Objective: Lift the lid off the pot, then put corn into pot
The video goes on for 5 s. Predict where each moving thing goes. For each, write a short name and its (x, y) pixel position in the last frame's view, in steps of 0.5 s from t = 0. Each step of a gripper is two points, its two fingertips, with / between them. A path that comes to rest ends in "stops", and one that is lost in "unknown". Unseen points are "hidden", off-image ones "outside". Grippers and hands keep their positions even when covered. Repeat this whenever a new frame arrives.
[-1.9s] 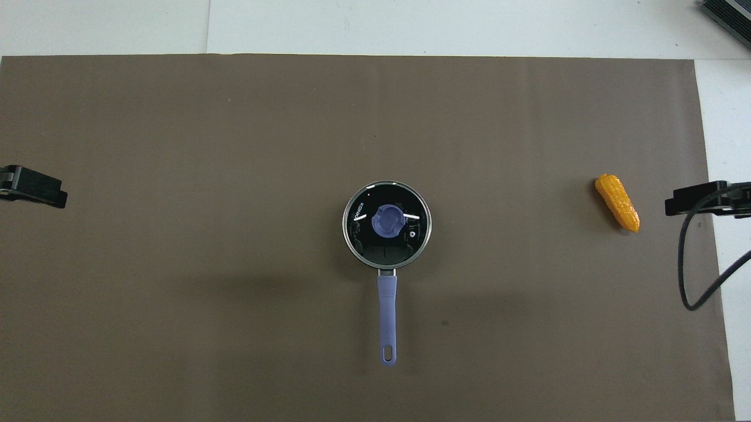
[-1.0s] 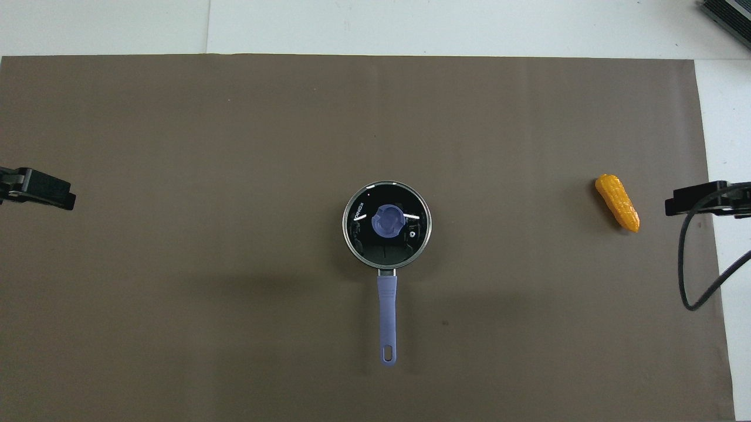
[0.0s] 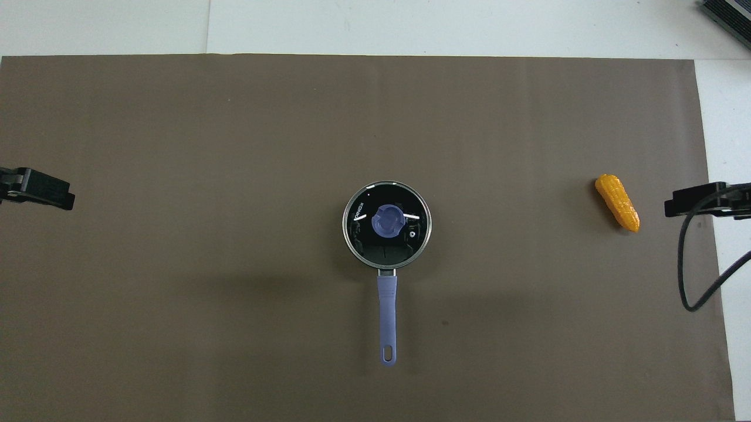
glass lid with blue knob: (387, 224) (387, 224) (387, 224) (387, 224) (387, 224) (387, 224) (387, 224) (387, 224) (387, 224) (381, 210) (327, 180)
yellow corn cob: (617, 203) (617, 203) (617, 203) (617, 203) (617, 203) (617, 203) (619, 201) (626, 192) (635, 184) (645, 185) (598, 190)
robot's left gripper: (65, 201)/outside (120, 205)/(54, 194) (194, 206)/(128, 202) (264, 210)/(203, 207) (333, 219)/(278, 218) (386, 220)/(338, 224) (407, 226)/(360, 229) (408, 222)/(367, 225) (403, 222)/(371, 224) (398, 209)/(365, 211) (348, 175)/(313, 180)
robot's right gripper: (735, 211)/(671, 209) (736, 211)/(672, 209) (726, 211)/(664, 211) (670, 196)/(623, 204) (643, 184)/(606, 200) (633, 191)/(602, 209) (621, 196)/(607, 205) (630, 182)/(614, 189) (635, 178)/(619, 185) (650, 180)/(631, 185) (608, 185)/(587, 189)

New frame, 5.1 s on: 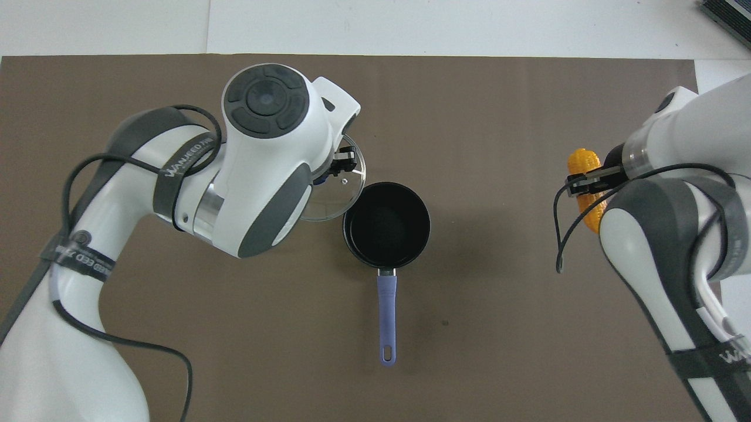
glass lid with blue knob: (318, 175) (235, 160) (168, 174) (144, 210) (152, 242) (156, 247) stops
yellow corn cob: (589, 191) (492, 207) (421, 215) (388, 219) hidden hidden hidden (384, 230) stops
robot's left gripper: (334, 170)/(299, 174) (241, 149)/(205, 155) (172, 164)/(137, 169) (149, 210)/(117, 214) (156, 241)/(125, 243) (163, 235)/(120, 238) (167, 205)/(121, 207) (166, 190)/(118, 193) (138, 198)/(82, 201) (95, 209)/(31, 210) (81, 211)/(14, 211)
robot's right gripper: (595, 186)/(574, 190) (489, 210)/(467, 211) (431, 218)/(410, 219) (398, 216)/(379, 218) (394, 223)/(376, 225) (395, 225)/(377, 227) (395, 228)/(377, 229) (405, 224)/(363, 228) (457, 195)/(408, 194) (552, 191)/(495, 190) (637, 208)/(576, 206)

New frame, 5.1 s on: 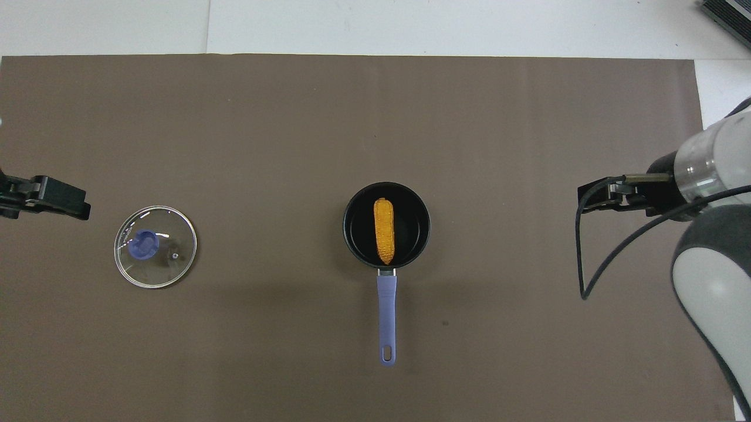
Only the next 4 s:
robot's right gripper: (647, 209)/(585, 206) (724, 209)/(655, 204) (727, 208)/(659, 208) outside/(688, 203) outside/(687, 204) outside/(688, 204) outside/(686, 206) stops

